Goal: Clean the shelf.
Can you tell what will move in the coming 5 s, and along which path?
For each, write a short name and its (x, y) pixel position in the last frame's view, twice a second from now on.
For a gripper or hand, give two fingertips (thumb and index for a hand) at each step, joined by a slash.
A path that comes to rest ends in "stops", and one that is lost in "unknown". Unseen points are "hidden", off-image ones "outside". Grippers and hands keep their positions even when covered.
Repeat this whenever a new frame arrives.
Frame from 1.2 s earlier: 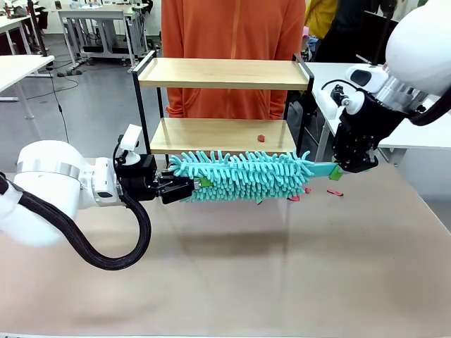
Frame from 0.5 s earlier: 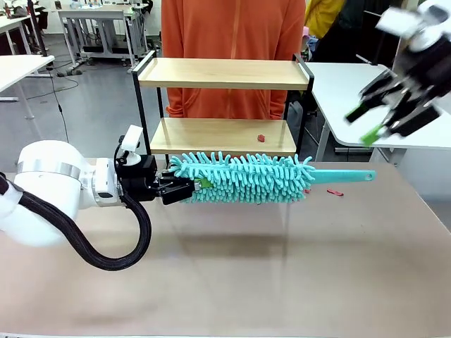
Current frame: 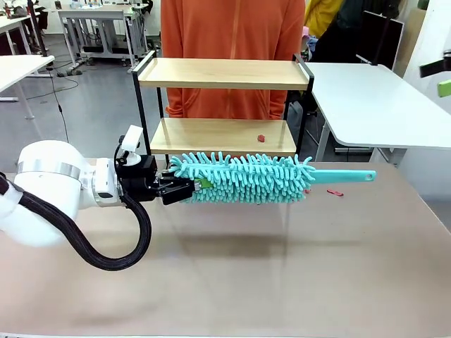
turquoise microfiber duster: (264, 177) (250, 144) (236, 110) (160, 50) (86, 37) (13, 25) (22, 48) (31, 72) (41, 96) stops
human hand: outside outside outside outside outside outside outside outside outside (116, 131)/(128, 146) (63, 76)/(80, 92)
robot's left gripper: (215, 182)/(215, 178) (214, 182)/(214, 178) (182, 116)/(182, 113) (96, 22)/(94, 21) (11, 1)/(6, 1) outside (10, 83)/(4, 84) (21, 103)/(16, 103) stops

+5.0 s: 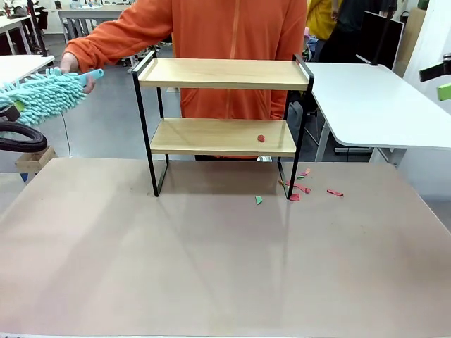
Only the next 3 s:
turquoise microfiber duster: (42, 95) (40, 96) (45, 97) (49, 99) (54, 102) (48, 114) hidden
human hand: (63, 76)/(80, 92) (56, 76)/(79, 92) (62, 77)/(84, 92) (68, 78)/(90, 93) (75, 80)/(97, 94) (73, 90)/(88, 98) (156, 103)/(165, 108)
robot's left gripper: (22, 104)/(16, 105) (28, 104)/(2, 107) (1, 72)/outside outside outside outside outside

